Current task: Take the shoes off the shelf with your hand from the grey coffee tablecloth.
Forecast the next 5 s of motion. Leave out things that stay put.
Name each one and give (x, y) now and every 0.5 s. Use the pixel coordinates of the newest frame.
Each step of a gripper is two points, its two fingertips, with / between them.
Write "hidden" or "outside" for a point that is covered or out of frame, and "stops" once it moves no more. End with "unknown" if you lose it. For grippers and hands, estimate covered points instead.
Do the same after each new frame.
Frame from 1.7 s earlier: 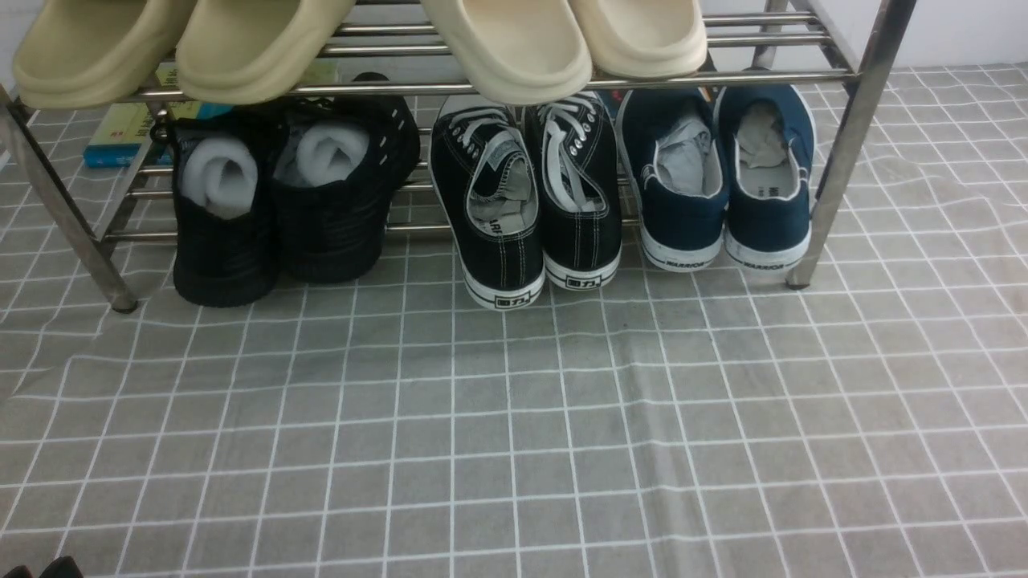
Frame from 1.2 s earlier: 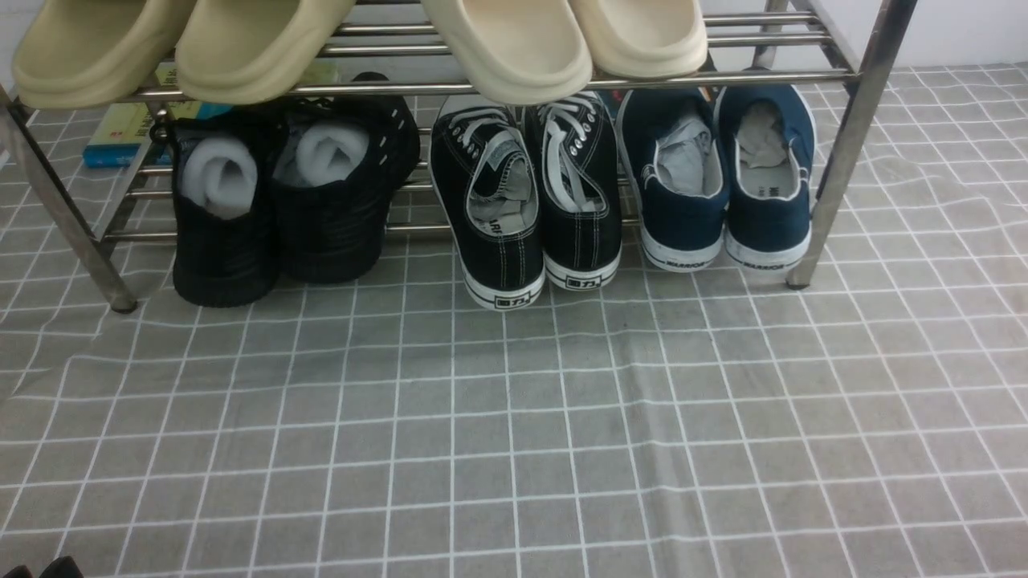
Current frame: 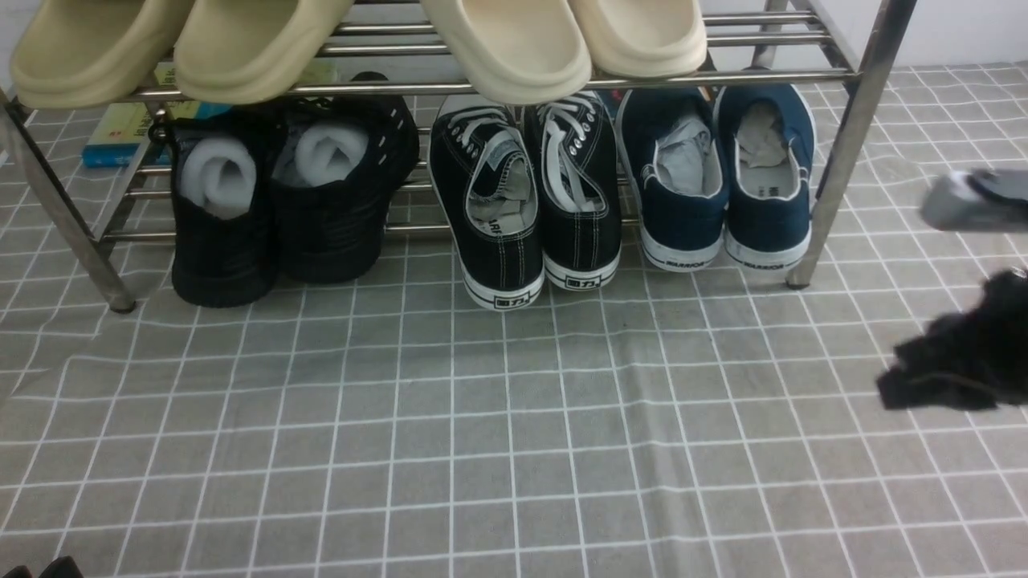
navy slip-on shoe: (673, 173) (673, 173) (673, 173) (676, 175) (696, 183) (739, 231) (788, 310) (739, 369) (700, 426) (696, 437) (696, 437)
robot's right gripper: (886, 395)/(904, 394) (695, 232)/(735, 217) (637, 200)/(673, 182) (655, 204)/(660, 202) (702, 192)/(708, 189) (728, 225)/(734, 222) (802, 360)/(809, 356) (723, 424)/(730, 419) (665, 459)/(702, 432) (706, 227)/(773, 194) (722, 244)/(757, 221)

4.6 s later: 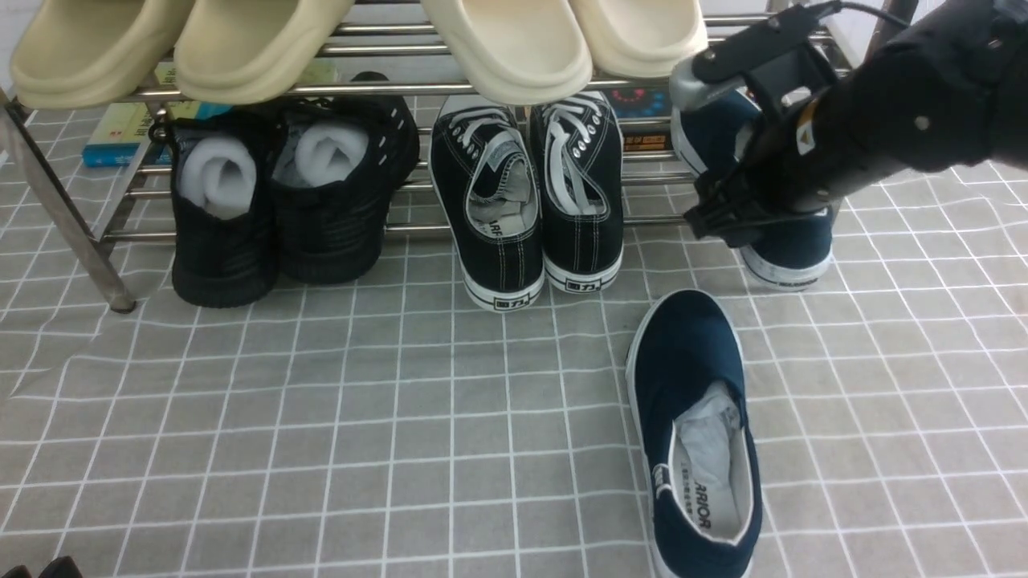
navy slip-on shoe: (753, 180) (757, 185) (869, 329) (867, 372) (864, 416) (853, 426) (841, 436) stops
robot's right gripper: (706, 221)/(768, 189) (736, 239)/(749, 231) (844, 346)/(849, 344) (818, 447)/(822, 445) (834, 447)/(840, 445) (804, 454)/(838, 445) (1008, 404)/(1025, 398) (1011, 395)/(1011, 395) (1005, 412)/(1006, 412) (1008, 413)/(1010, 412) outside

